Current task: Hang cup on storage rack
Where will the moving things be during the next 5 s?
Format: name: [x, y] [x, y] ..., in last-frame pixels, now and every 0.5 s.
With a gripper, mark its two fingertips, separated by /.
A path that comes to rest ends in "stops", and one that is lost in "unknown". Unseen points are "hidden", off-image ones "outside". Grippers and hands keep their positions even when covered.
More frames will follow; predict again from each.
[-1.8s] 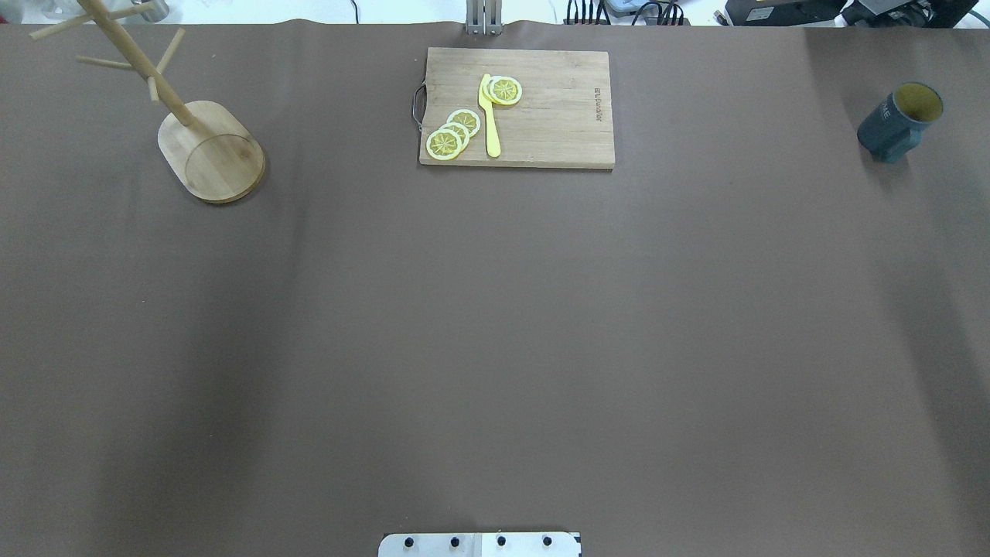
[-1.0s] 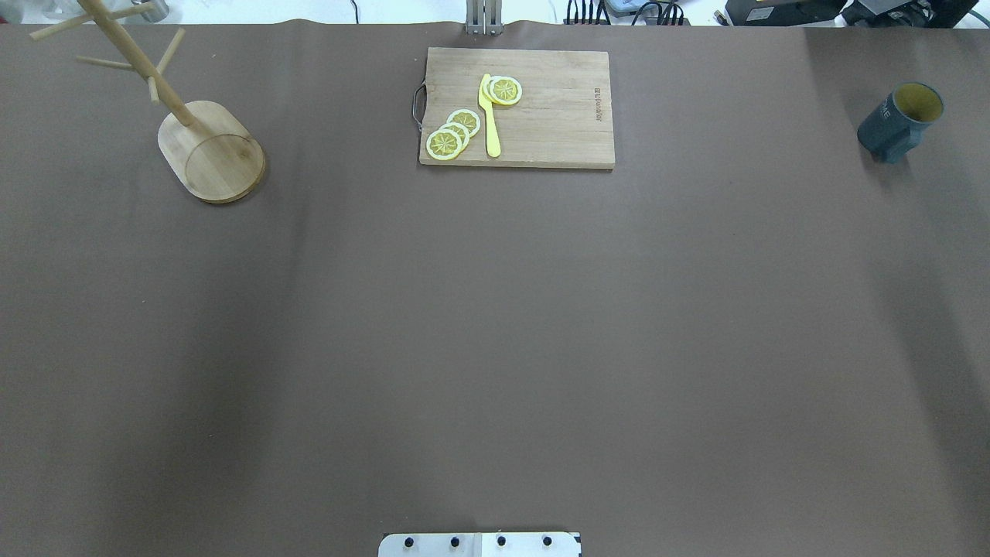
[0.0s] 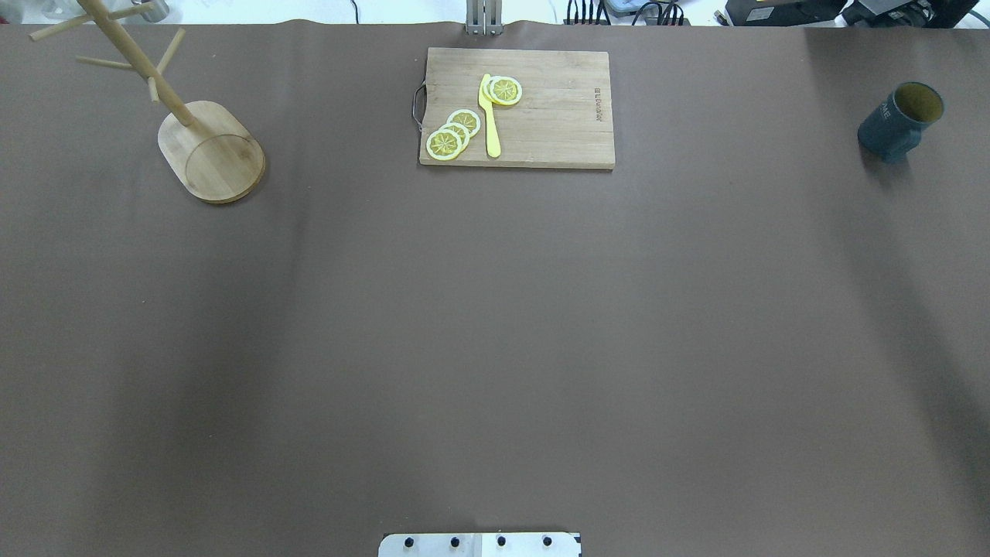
blue mug with yellow interior: [899, 122] [899, 122] [899, 122] [899, 122] [899, 122] [899, 122] [898, 123] [898, 125] [906, 118] [915, 104] [895, 91]
robot's right gripper: outside outside outside [960, 97]/outside [939, 90]/[979, 68] [921, 98]/[959, 83] [921, 105]/[951, 94] [925, 108]/[933, 105] [932, 102]/[935, 101] [949, 88]/[952, 88] [942, 84]/[945, 85]

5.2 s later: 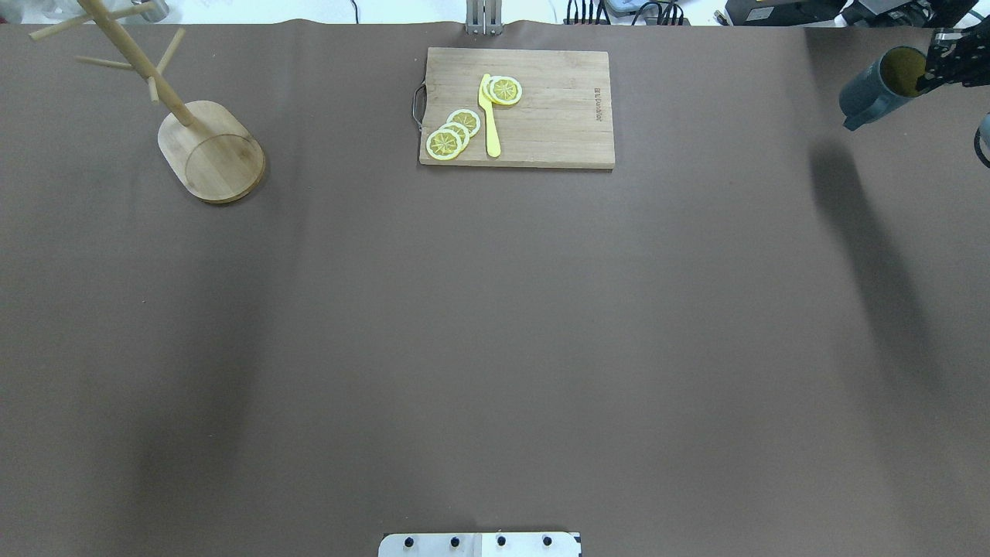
blue mug with yellow interior: [883, 87] [796, 94] [711, 140] [626, 191] [556, 235] hidden hidden hidden hidden [466, 275] [466, 275]
robot's right gripper: [919, 85]/[922, 86] [830, 98]/[833, 99] [740, 150]/[743, 152] [652, 205]/[654, 207] [574, 251]/[575, 254] [510, 293]/[510, 296] [470, 292]/[471, 296] [462, 290]/[462, 295] [465, 265]/[471, 292] [531, 198]/[561, 253] [657, 157]/[708, 196]

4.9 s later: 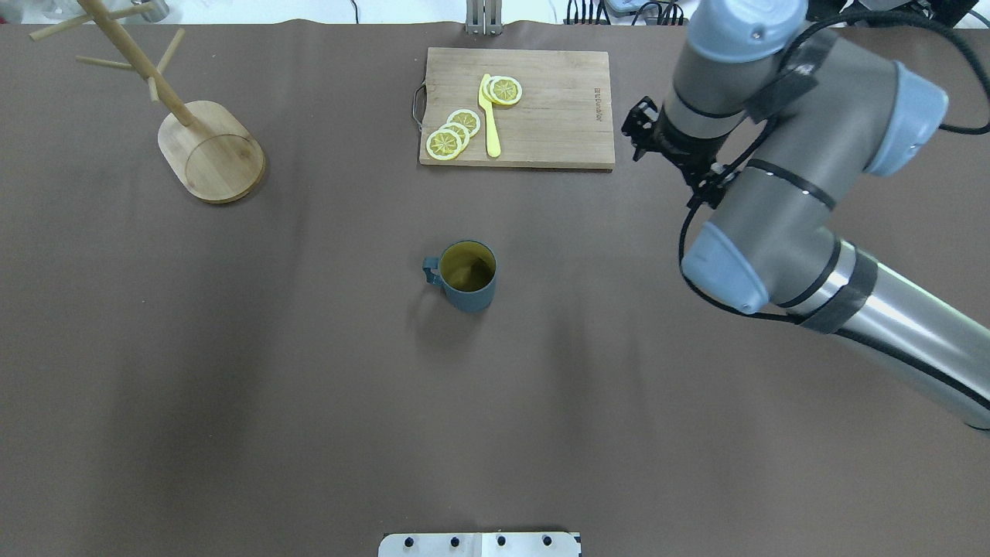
robot's left gripper: outside outside outside/[9, 188] [95, 190]/[145, 214] [235, 223]/[280, 250] [321, 247]/[364, 276] [366, 256]/[404, 284] [390, 257]/[424, 284] [402, 258]/[430, 280] [409, 259]/[433, 278] [421, 260]/[437, 273]
robot's right gripper: [636, 161]/[684, 203] [800, 147]/[870, 165] outside outside outside outside outside outside stops

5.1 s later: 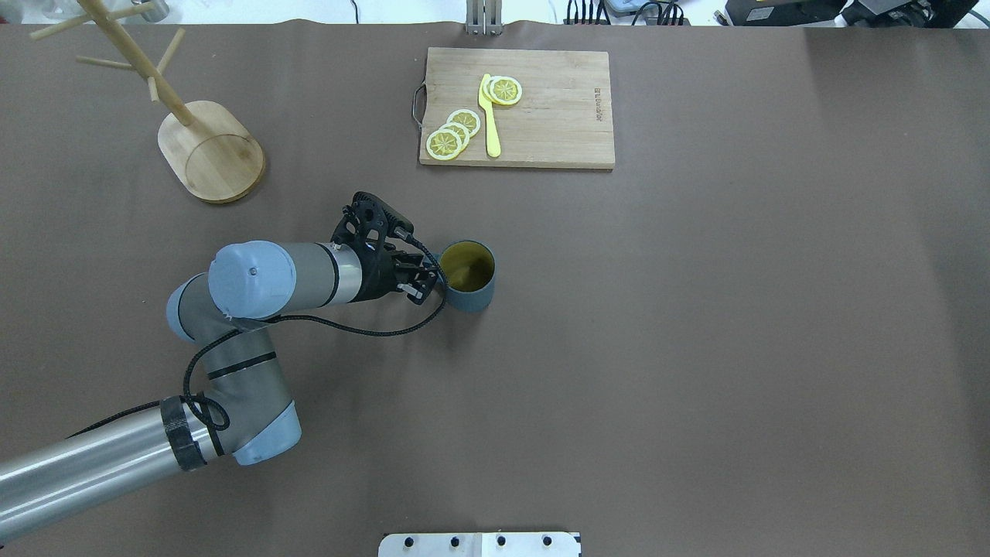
blue mug with yellow interior: [466, 275] [466, 275] [466, 277] [466, 279] [467, 274] [472, 247] [466, 204] [435, 139] [355, 55] [262, 8] [208, 6]
robot's left gripper: [421, 260]/[437, 273] [427, 260]/[441, 272] [432, 265]/[441, 272] [435, 267]/[438, 269] [438, 263]/[440, 264] [446, 249]/[448, 250] [450, 225]/[453, 225] [439, 182]/[440, 179] [378, 101]/[377, 97] [298, 42]/[296, 38] [243, 41]/[241, 37]

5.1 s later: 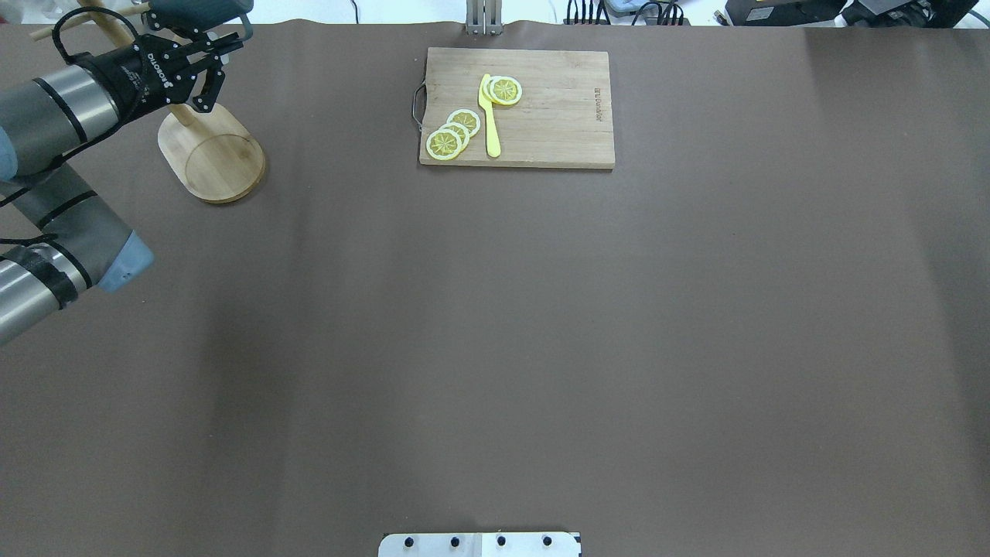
blue mug with yellow interior: [201, 6] [176, 18] [160, 25] stops
robot's left gripper: [240, 43]/[238, 39] [216, 59]/[214, 56] [201, 67]/[199, 63] [195, 74]/[193, 70] [193, 77]/[189, 71] [197, 105]/[163, 51] [196, 101]/[157, 37] [182, 98]/[137, 29] [147, 128]/[112, 71] [108, 170]/[108, 154] [65, 182]/[95, 197]

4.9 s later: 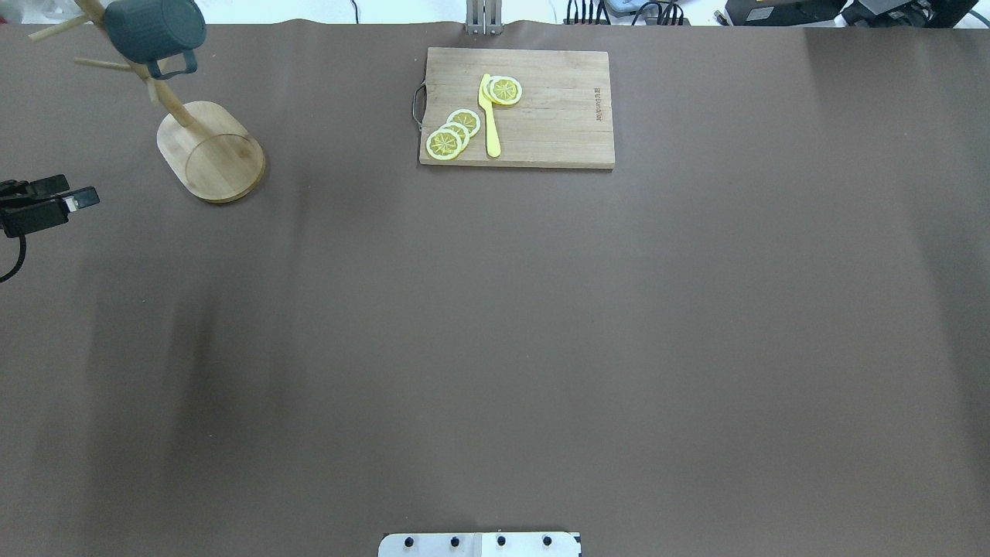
robot's left gripper: [71, 181]/[98, 192] [8, 166]/[54, 195] outside outside outside outside outside outside outside outside outside

